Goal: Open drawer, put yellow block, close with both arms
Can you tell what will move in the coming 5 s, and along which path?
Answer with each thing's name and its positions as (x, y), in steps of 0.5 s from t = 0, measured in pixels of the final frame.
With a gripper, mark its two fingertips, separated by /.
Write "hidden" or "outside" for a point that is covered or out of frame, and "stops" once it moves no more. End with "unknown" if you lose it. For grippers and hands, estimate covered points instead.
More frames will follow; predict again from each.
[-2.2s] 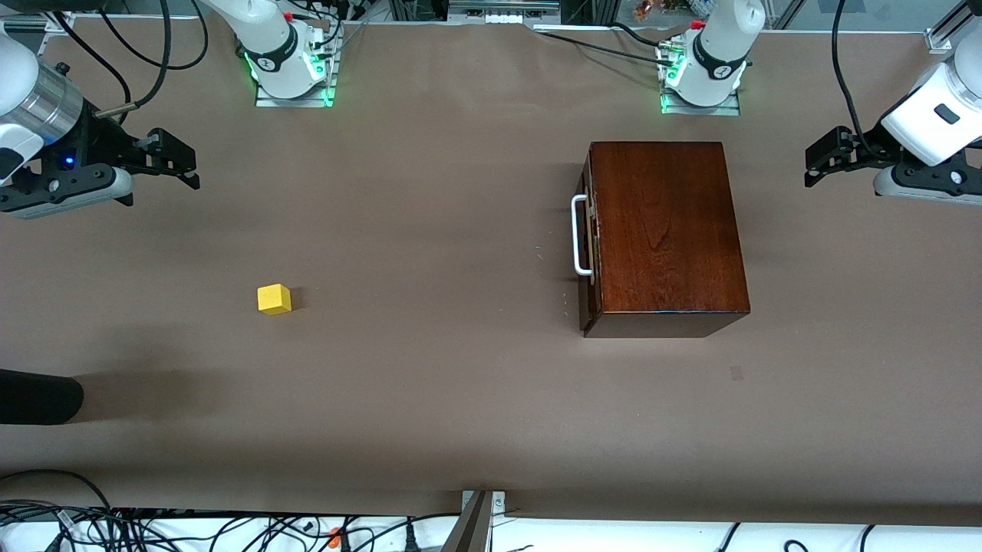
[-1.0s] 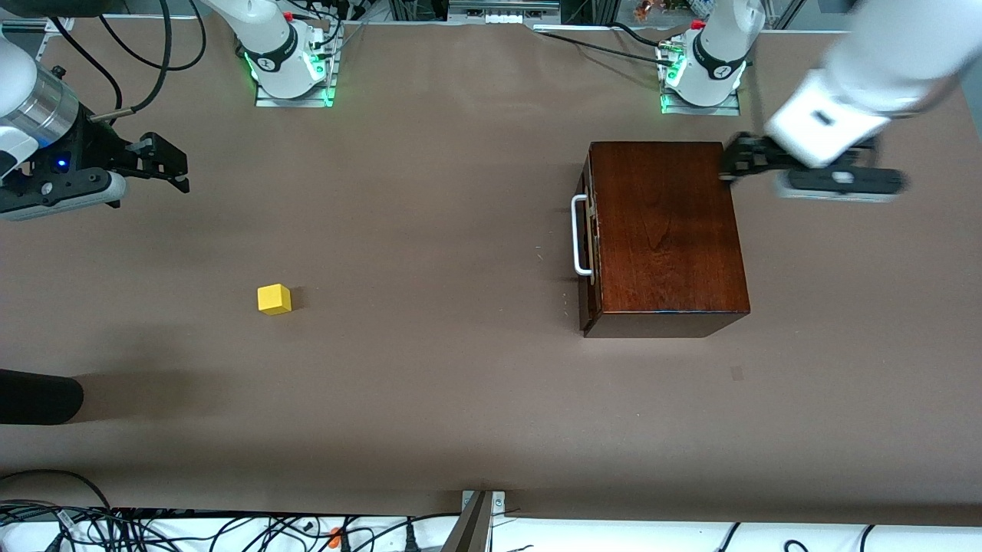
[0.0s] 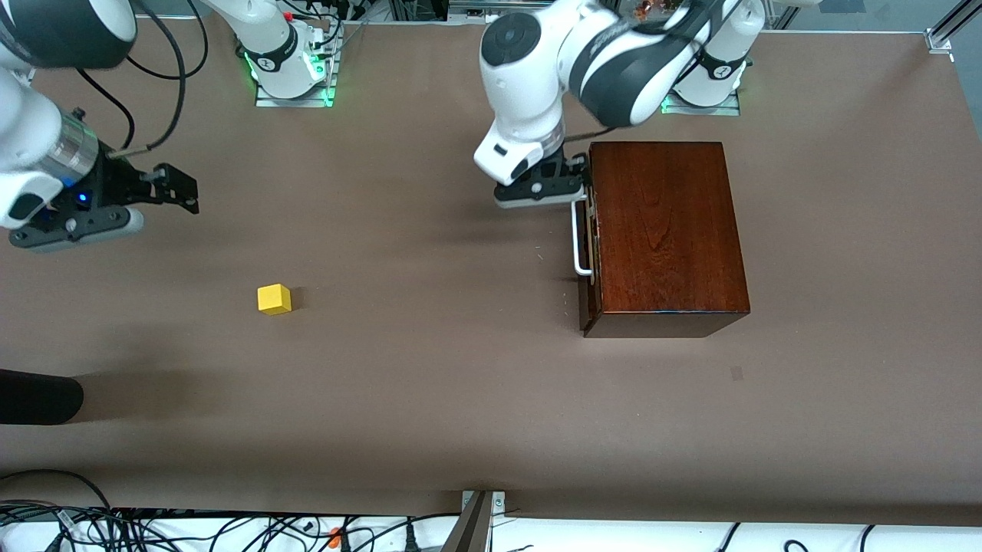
yellow block: (275, 299) (275, 299) (275, 299) (275, 299) (273, 299) (247, 297) (211, 287) (194, 281) (203, 275) (264, 266) (328, 256)
wooden drawer with white handle: (654, 236) (654, 236) (654, 236) (654, 236) (652, 236) (631, 236) (608, 236) (588, 236) (574, 236) stops
robot's left gripper: (524, 200)/(574, 195) (532, 226)/(576, 224) (538, 234)/(581, 234) (537, 238)/(579, 237) (537, 241)/(578, 239) (517, 241)/(558, 238) (491, 238)/(532, 236) (466, 235)/(506, 233) (447, 234)/(491, 232) (522, 234)/(576, 230) (660, 271)/(717, 265)
robot's right gripper: (133, 221)/(193, 209) (163, 254)/(216, 243) (216, 295)/(261, 285) (245, 305)/(286, 297) (256, 305)/(288, 297) (241, 307)/(265, 300) (194, 292)/(222, 284) (169, 285)/(199, 275) (170, 285)/(199, 275) (182, 282)/(211, 270) (319, 264)/(341, 242)

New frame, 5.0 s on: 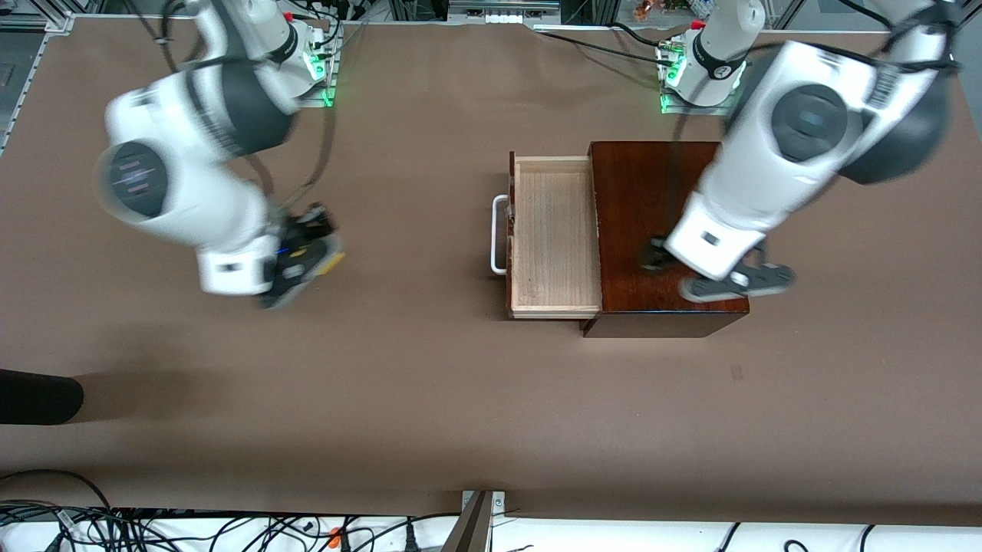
yellow block: (322, 258) (435, 233) (524, 216) (527, 220) stops
robot's left gripper: (654, 269)/(710, 263) (738, 279)/(795, 275) (806, 212)/(871, 213) (814, 178)/(881, 181) (814, 174)/(881, 177) (817, 175)/(883, 178) (812, 175)/(878, 179) (753, 181)/(818, 192) (585, 187)/(636, 216) (490, 181)/(504, 224) (480, 211)/(473, 252)
robot's right gripper: (311, 265)/(333, 244) (455, 235)/(468, 209) (521, 228)/(528, 204) (541, 230)/(544, 207) (534, 236)/(536, 214) (537, 241)/(540, 202) (409, 272)/(439, 226) (178, 250)/(240, 213) (125, 194)/(188, 178) stops

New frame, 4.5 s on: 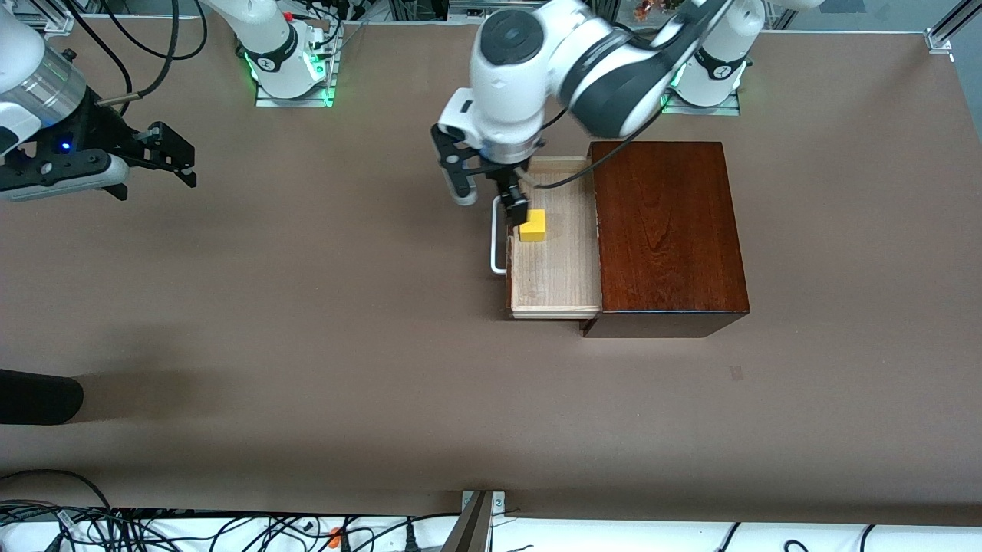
yellow block: (532, 225) (532, 225) (532, 225) (535, 225) (545, 225) (581, 225) hidden hidden hidden hidden hidden
wooden drawer with white handle: (574, 236) (574, 236) (574, 236) (577, 236) (588, 236) (626, 236) (640, 236) (654, 236) stops
robot's left gripper: (493, 179)/(511, 222) (479, 209)/(472, 250) (489, 214)/(483, 255) (502, 209)/(498, 250) (517, 211)/(515, 253) (558, 217)/(559, 260) (588, 218)/(591, 262) (585, 221)/(592, 264) (546, 209)/(573, 249) (629, 210)/(675, 250) (716, 199)/(779, 225)

